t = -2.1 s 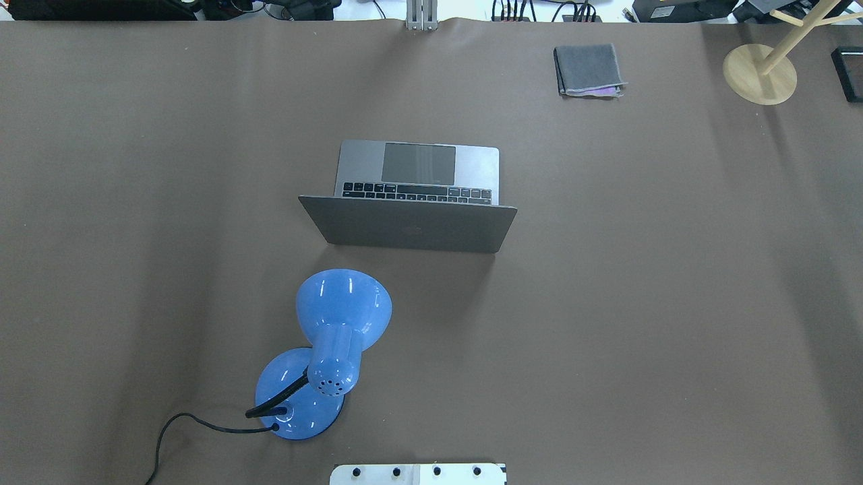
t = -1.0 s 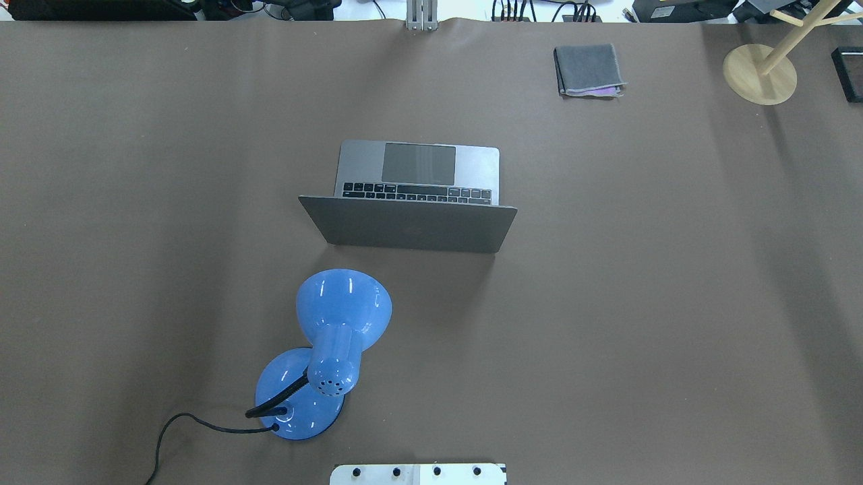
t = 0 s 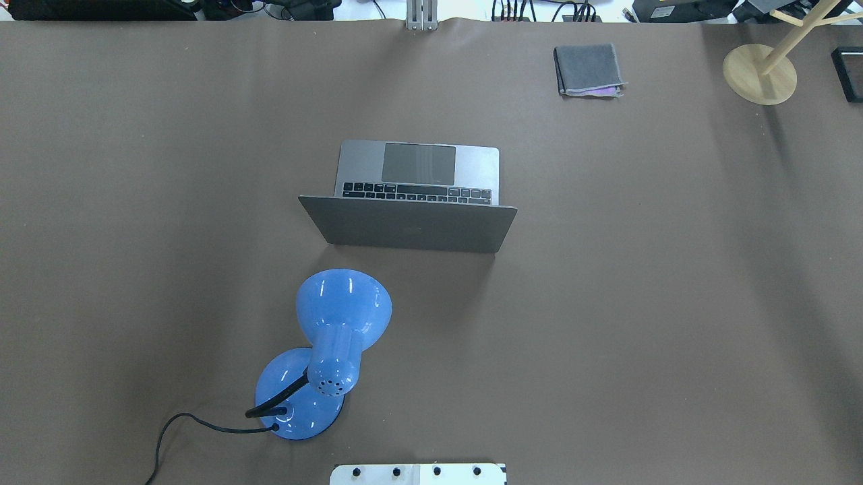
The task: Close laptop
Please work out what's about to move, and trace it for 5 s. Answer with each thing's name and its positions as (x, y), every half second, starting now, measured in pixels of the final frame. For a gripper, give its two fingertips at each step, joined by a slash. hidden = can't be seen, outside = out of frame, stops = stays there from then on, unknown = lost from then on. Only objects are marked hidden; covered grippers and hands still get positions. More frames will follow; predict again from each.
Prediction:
robot's left gripper: outside outside outside (71, 143)/(95, 155) (183, 199)/(184, 200) (229, 231)/(229, 231) (300, 250)/(300, 250) (315, 249)/(315, 249) (320, 246)/(320, 246) (327, 231)/(327, 231) (331, 207)/(331, 207)
robot's right gripper: outside outside outside (807, 197)/(826, 195) (721, 237)/(721, 237) (593, 273)/(593, 273) (525, 267)/(525, 267) (487, 240)/(487, 240) (486, 231)/(486, 231) (493, 214)/(493, 214) (495, 204)/(495, 204)

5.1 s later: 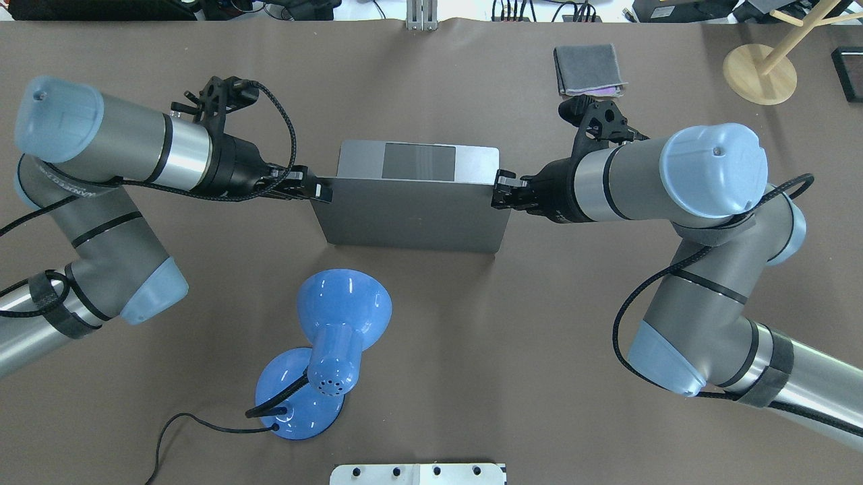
robot's left gripper: (330, 197)/(330, 197) (325, 170)/(325, 170) (329, 153)/(329, 153) (335, 137)/(335, 137) (335, 128)/(335, 128) (338, 138)/(338, 138) (344, 144)/(344, 144) (316, 124)/(317, 124) (193, 105)/(218, 104) (43, 99)/(77, 108) outside
robot's right gripper: (495, 201)/(495, 201) (493, 182)/(493, 182) (495, 155)/(495, 155) (492, 148)/(492, 148) (491, 148)/(491, 148) (496, 157)/(496, 157) (493, 151)/(493, 151) (544, 123)/(544, 123) (668, 111)/(692, 112) (815, 148)/outside outside

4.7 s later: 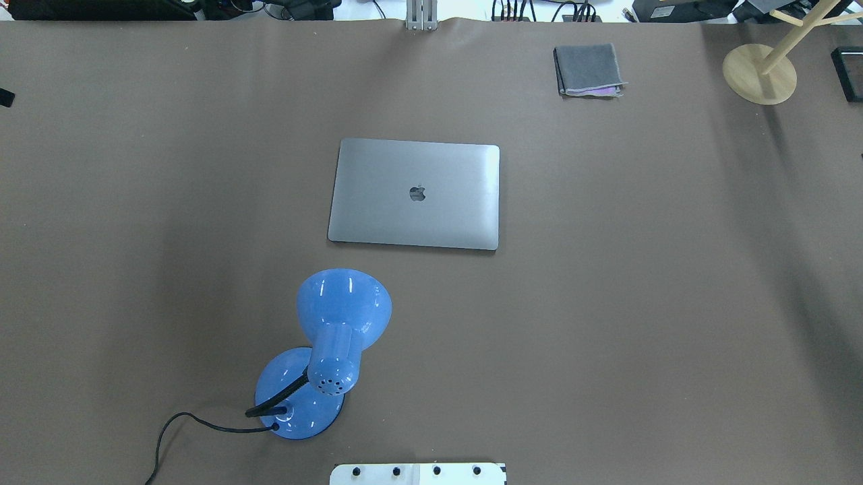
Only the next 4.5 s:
robot's left gripper: outside/(8, 102) outside outside outside outside outside outside stops

